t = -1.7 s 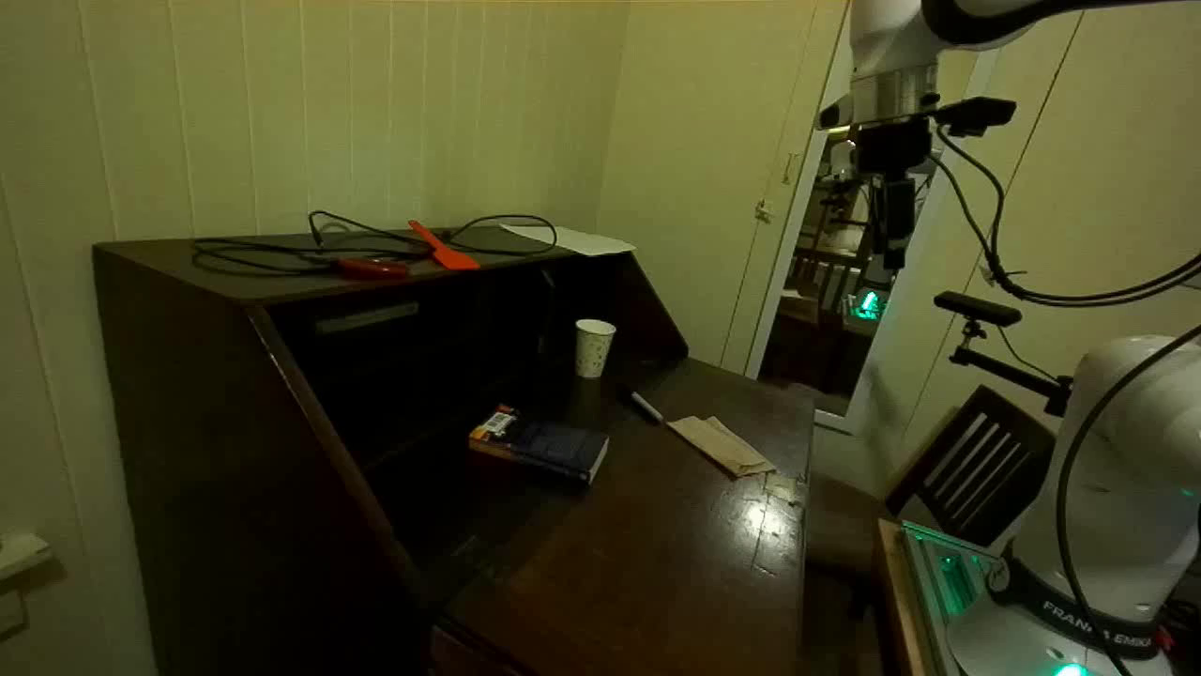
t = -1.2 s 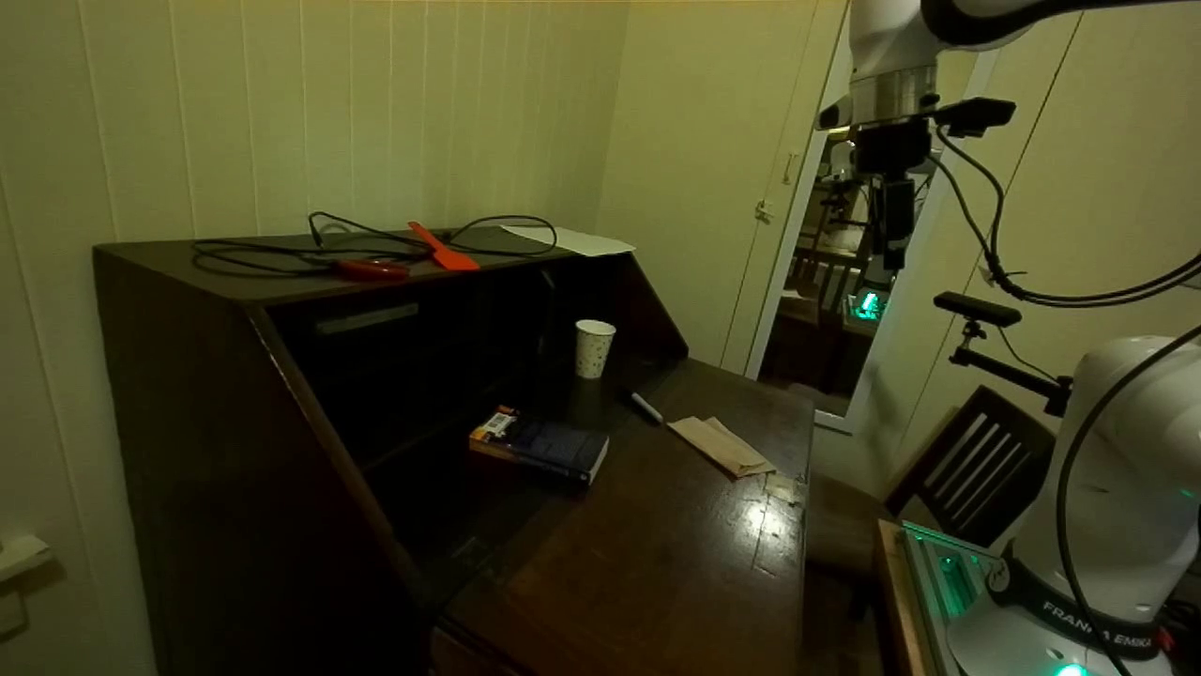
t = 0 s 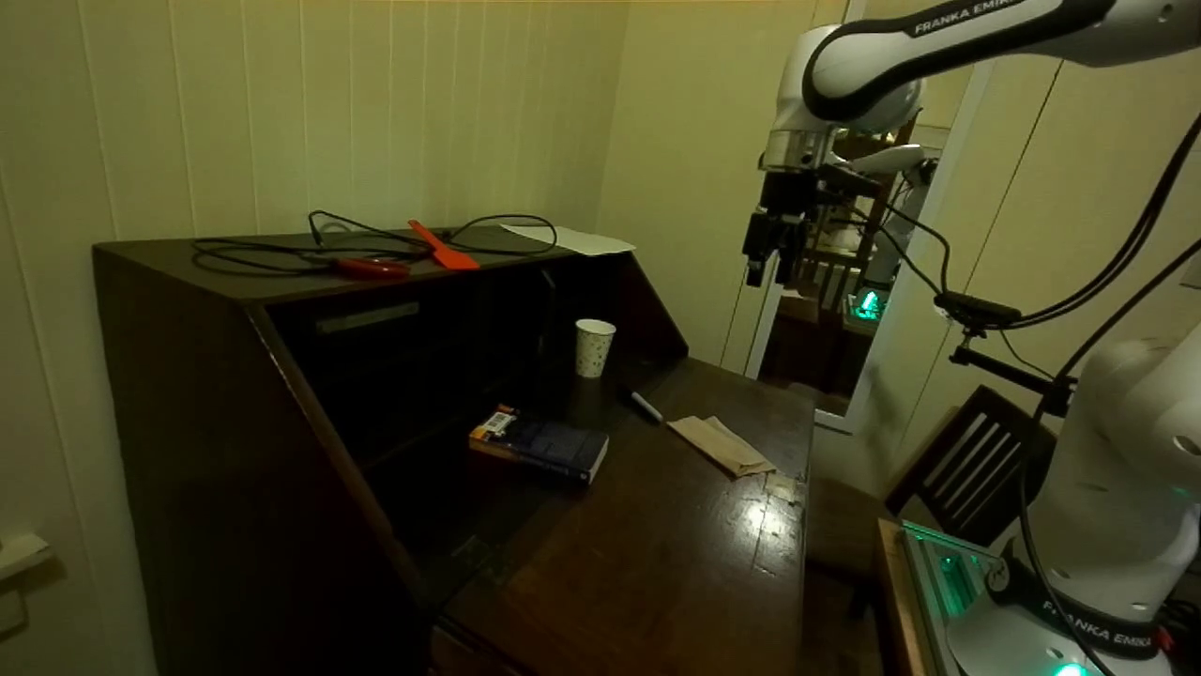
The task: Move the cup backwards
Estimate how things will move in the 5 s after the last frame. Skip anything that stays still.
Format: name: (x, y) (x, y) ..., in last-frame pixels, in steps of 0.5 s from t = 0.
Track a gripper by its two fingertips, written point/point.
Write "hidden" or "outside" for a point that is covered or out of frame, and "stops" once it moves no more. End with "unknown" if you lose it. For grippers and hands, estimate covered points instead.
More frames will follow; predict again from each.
gripper: (781, 283)/(754, 286) (740, 293)/(706, 291) (735, 304)/(698, 299) (732, 304)/(695, 299) (698, 307)/(661, 300) (664, 311)/(630, 308) (649, 318)/(616, 317) (643, 325)/(610, 324) (631, 332)/(605, 331) (623, 332)/(614, 331) (633, 328)/(631, 328)

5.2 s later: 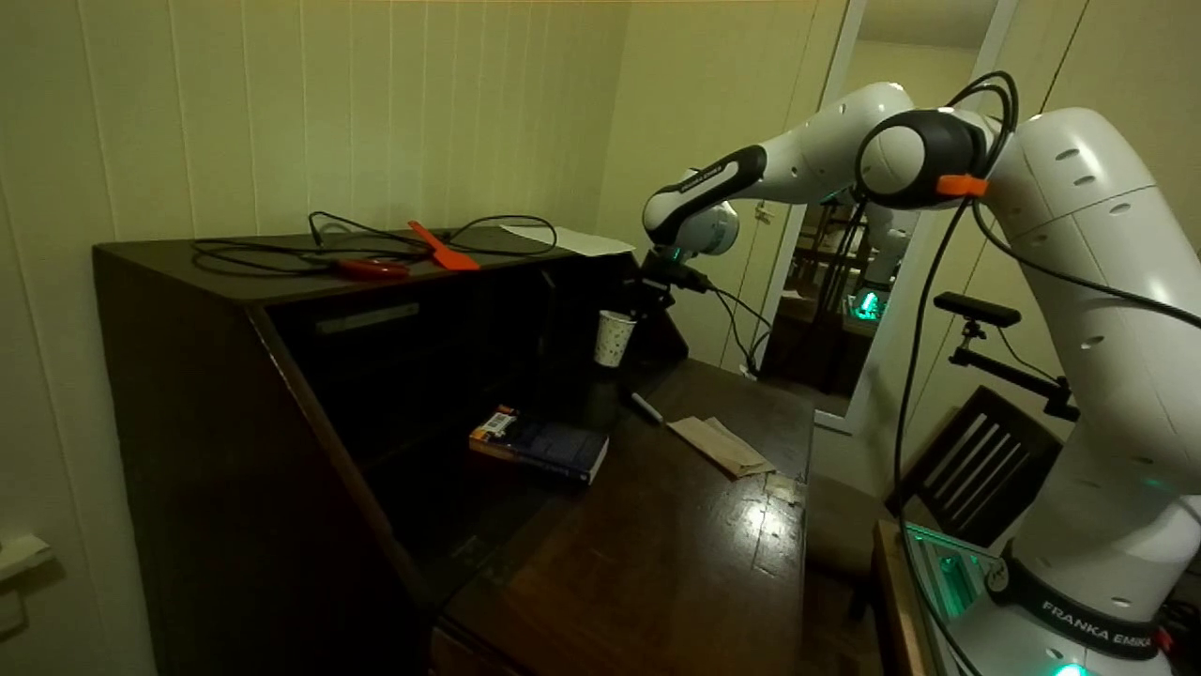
gripper: (636, 323)/(635, 323) (631, 313)/(630, 312) (625, 313)/(624, 313) (619, 311)/(618, 311) (625, 311)/(607, 306) (639, 306)/(606, 297) (635, 317)/(608, 310) (619, 316)/(610, 313) stops

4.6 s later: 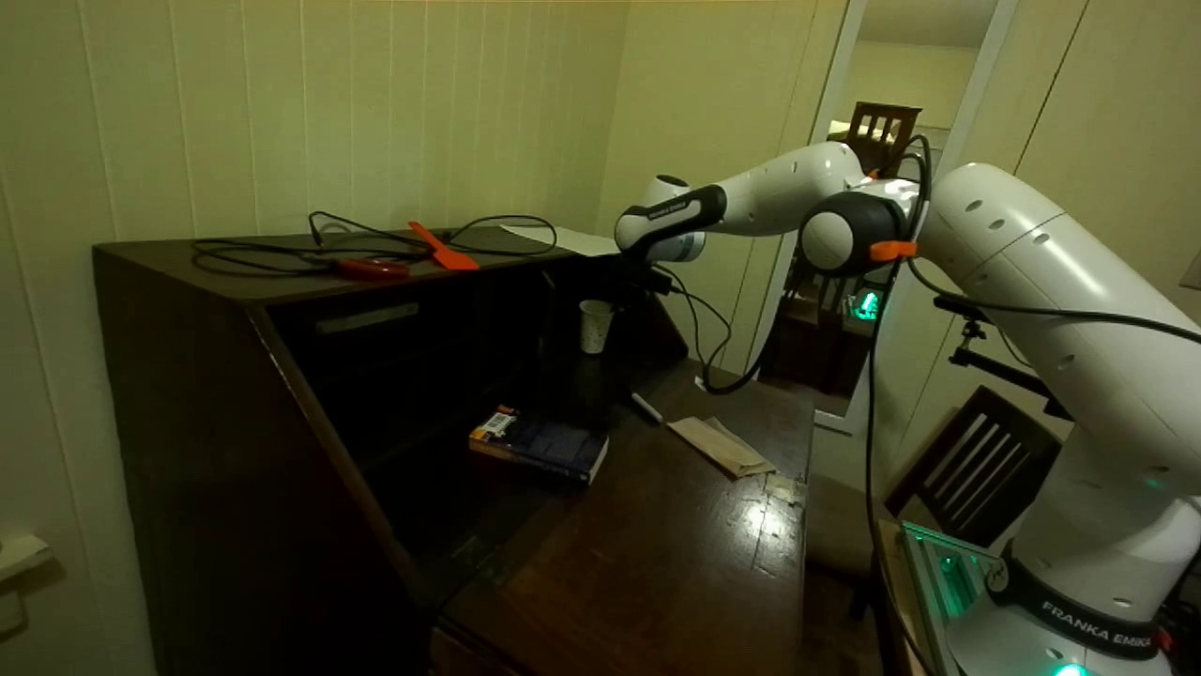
gripper: (615, 314)/(614, 314) (612, 312)/(610, 311) (617, 315)/(597, 308) (621, 310)/(590, 297) (620, 308)/(588, 295) (625, 301)/(592, 290) (645, 310)/(612, 304) (644, 314)/(612, 309) (643, 315)/(611, 311) (633, 323)/(603, 321) (621, 327)/(607, 327)

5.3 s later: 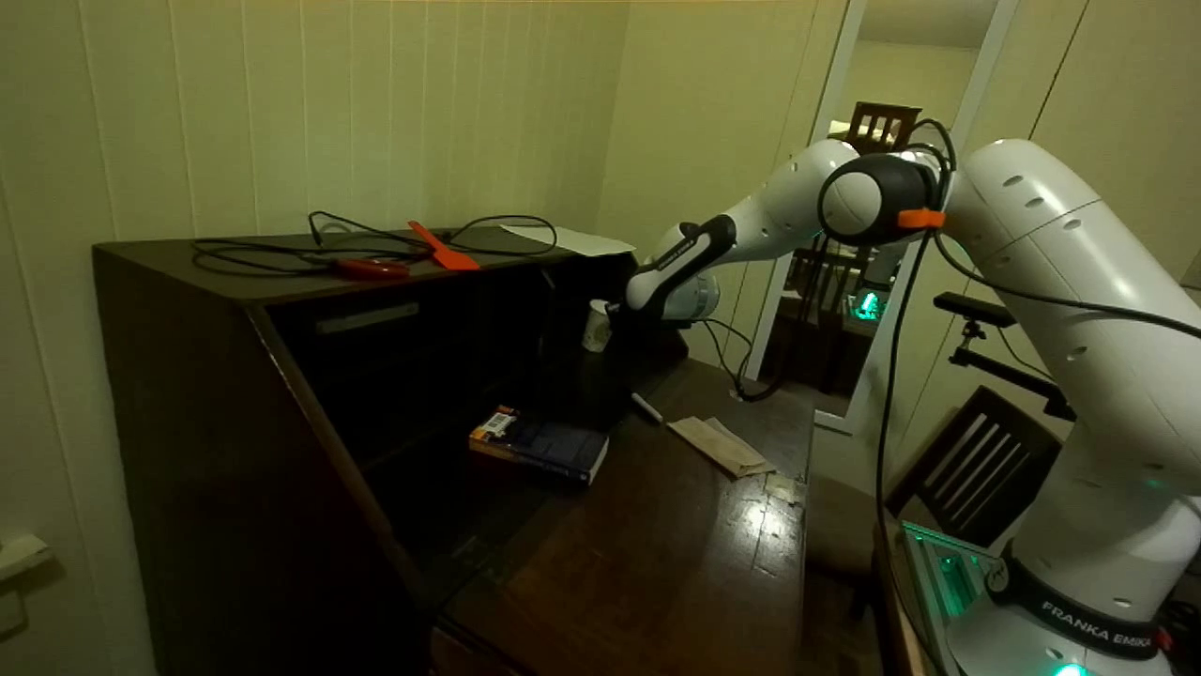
gripper: (616, 327)/(613, 327) (608, 331)/(608, 331) (631, 330)/(631, 330) (632, 329)/(632, 329) (622, 329)/(622, 330) (610, 325)/(610, 326) (599, 322)/(599, 322) (595, 322)/(594, 322) (600, 314)/(600, 314) (610, 316)/(607, 317) (637, 308)/(621, 314)

